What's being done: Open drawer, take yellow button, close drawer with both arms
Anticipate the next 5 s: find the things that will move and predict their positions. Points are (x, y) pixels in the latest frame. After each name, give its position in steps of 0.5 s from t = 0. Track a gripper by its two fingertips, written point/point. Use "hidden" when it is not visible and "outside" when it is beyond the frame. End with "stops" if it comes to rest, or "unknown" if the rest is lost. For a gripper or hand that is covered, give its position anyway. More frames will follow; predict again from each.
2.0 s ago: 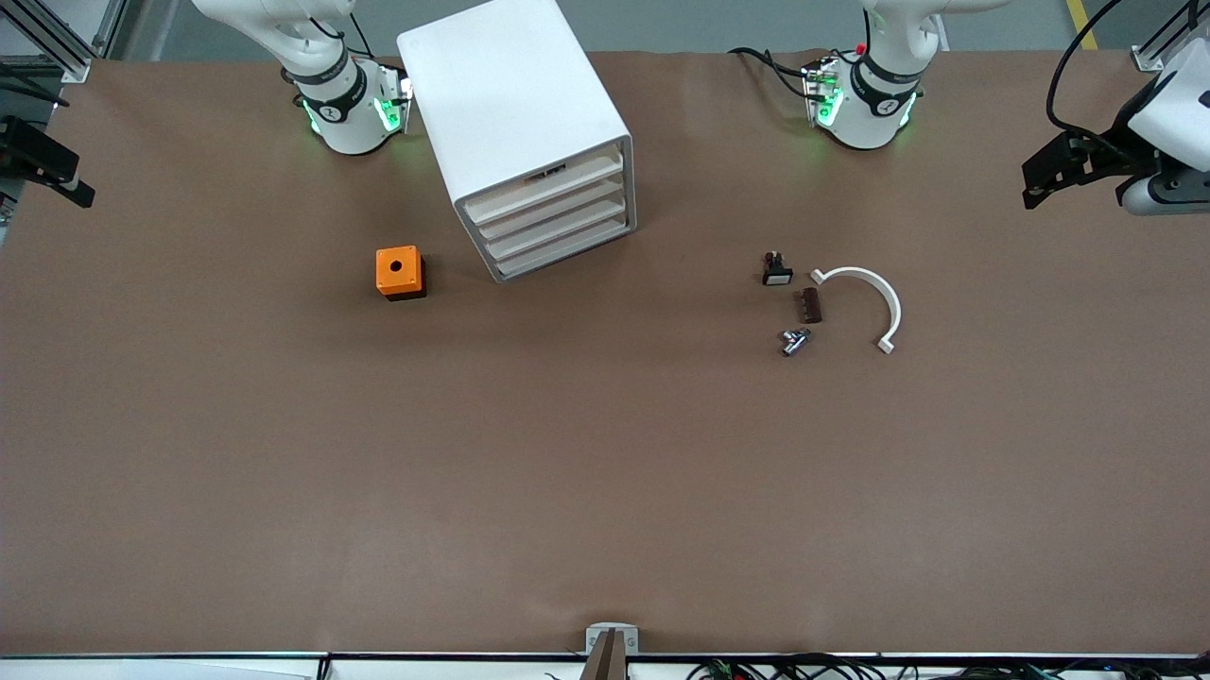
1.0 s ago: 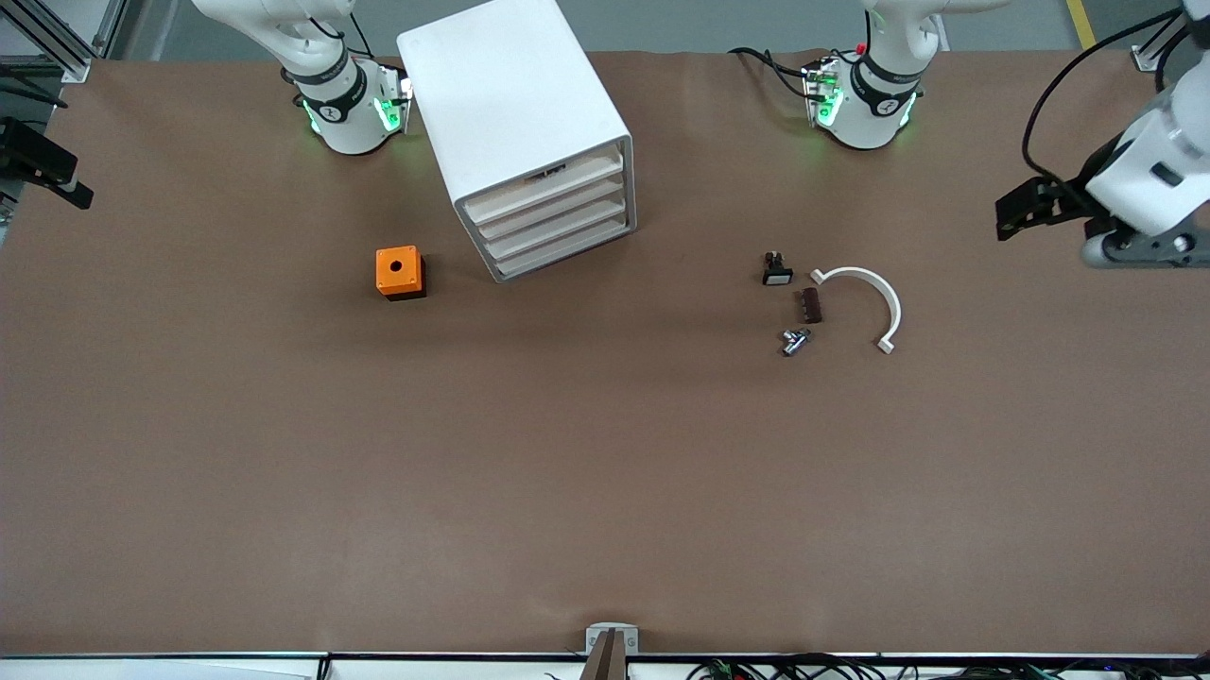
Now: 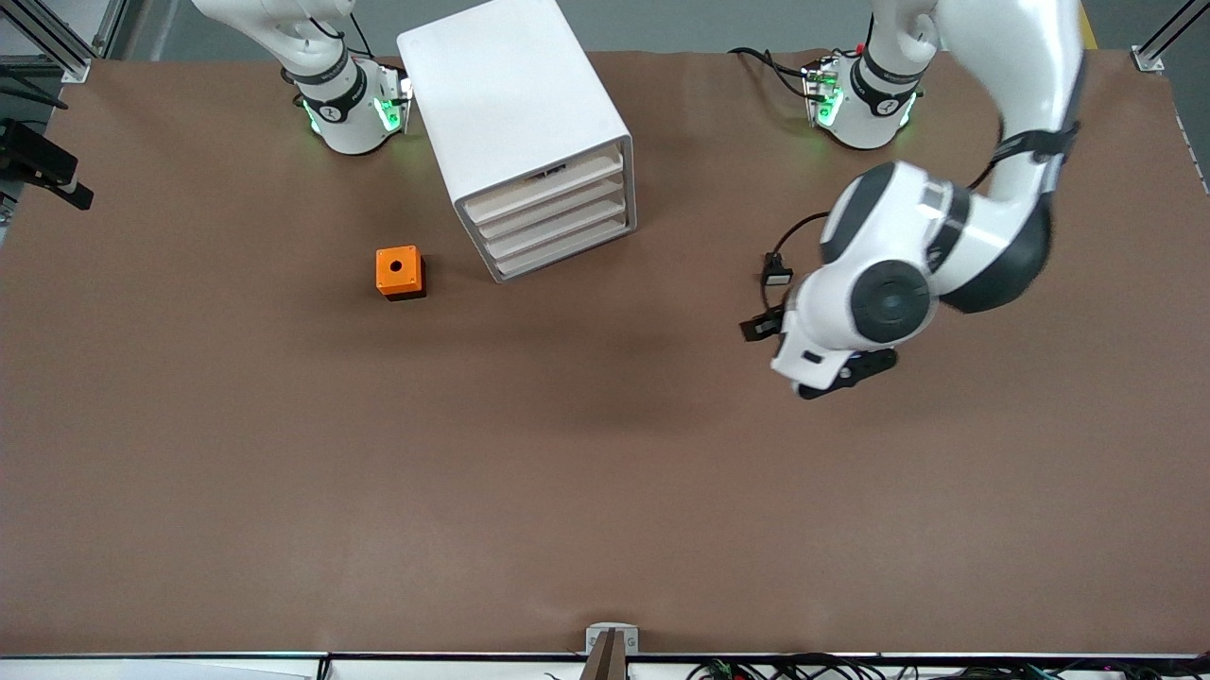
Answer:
white drawer: (518, 111) (518, 111) (518, 111) (518, 111) (518, 111) (518, 111) (531, 145) (553, 189) (556, 202) stops
yellow push button with black body: hidden hidden hidden hidden hidden hidden (554, 189) (575, 227) (579, 238) stops
robot's left gripper: (756, 324)/(812, 300) (669, 308)/(704, 265) (621, 275)/(626, 222) (594, 237)/(584, 193) (584, 208)/(576, 174) (576, 187)/(573, 172) (584, 200)/(583, 193) (612, 244)/(611, 237) (632, 285)/(628, 255) (671, 333)/(670, 280) (737, 349)/(744, 290)
robot's right gripper: (3, 205)/(88, 203) (52, 271)/(125, 273) (53, 299)/(121, 305) (69, 292)/(135, 307) (97, 282)/(151, 311) (158, 248)/(205, 288) (314, 237)/(352, 285) (435, 230)/(468, 280) (527, 234)/(557, 281) (552, 221)/(581, 266) (557, 220)/(586, 262)

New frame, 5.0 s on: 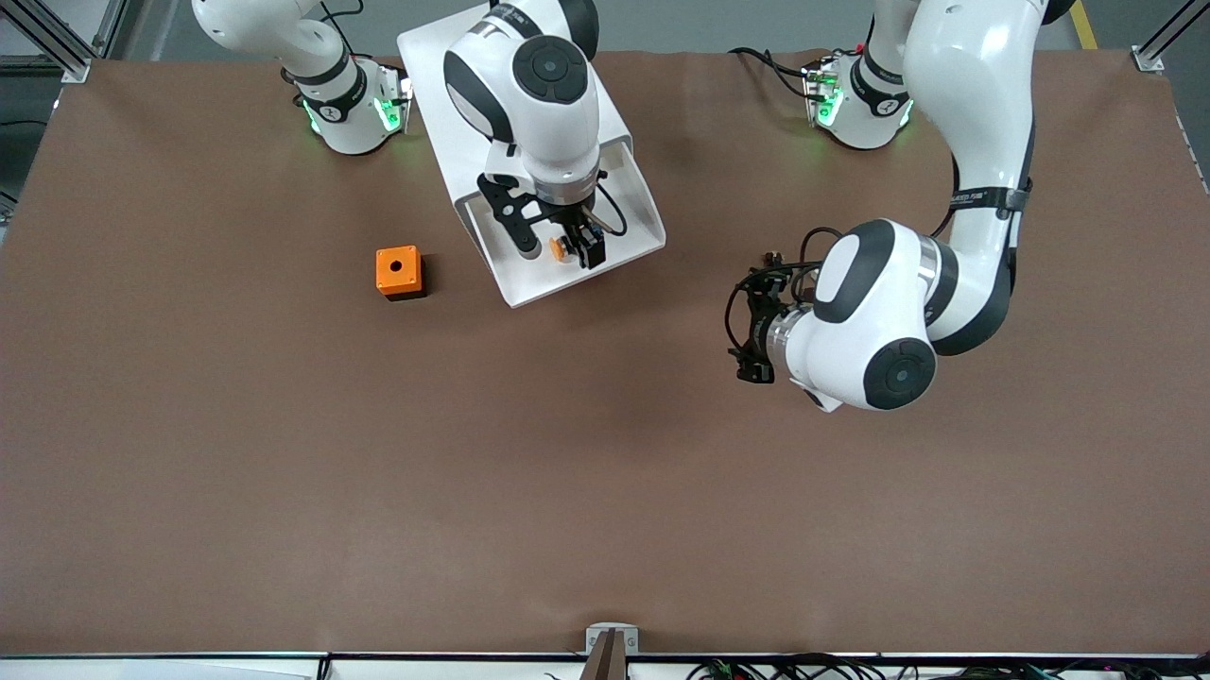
white drawer: (556, 202) (556, 202) (556, 202) (556, 202) (556, 202) (552, 194) (532, 145) (519, 116) stops
yellow push button with black body: (579, 238) (579, 242) (579, 242) (507, 276) (335, 351) (223, 390) (209, 431) (204, 456) (212, 457) stops
robot's left gripper: (734, 348)/(741, 289) (791, 373)/(811, 316) (803, 383)/(830, 328) (770, 380)/(803, 329) (676, 356)/(722, 320) (596, 309)/(645, 284) (552, 255)/(601, 233) (527, 216)/(575, 193) (539, 232)/(584, 206) (626, 324)/(672, 292) (762, 385)/(813, 349)
robot's right gripper: (557, 220)/(586, 262) (566, 227)/(587, 256) (570, 234)/(583, 253) (510, 265)/(527, 283) (319, 349)/(343, 361) (208, 389)/(231, 393) (185, 440)/(207, 440) (198, 458)/(220, 457) (198, 461)/(225, 460) (168, 464)/(220, 461) (106, 409)/(164, 409)

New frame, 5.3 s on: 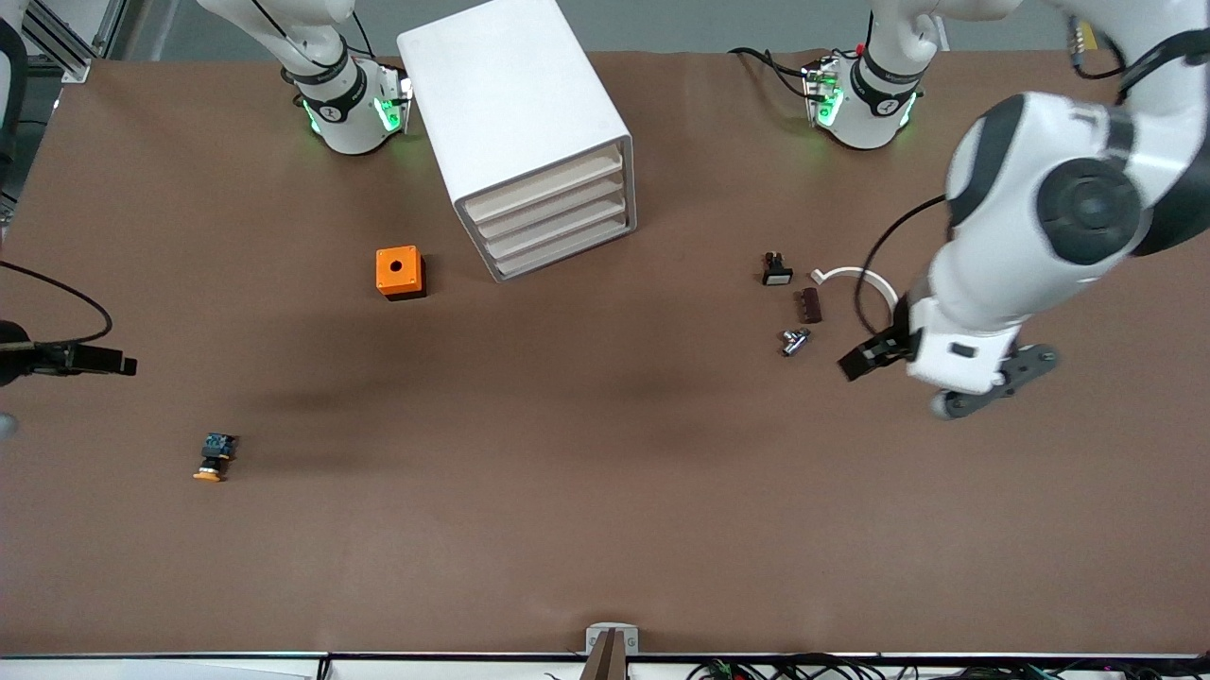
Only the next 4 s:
robot's left gripper: (853, 371)/(912, 339) (989, 306)/(1064, 290) (1016, 234)/(1098, 225) (1000, 193)/(1080, 186) (999, 196)/(1077, 190) (1006, 207)/(1085, 200) stops
robot's right gripper: (68, 368)/(131, 368) (32, 350)/(99, 350) (1, 305)/(81, 301) outside/(70, 234) (3, 213)/(84, 208) (18, 206)/(99, 198) stops

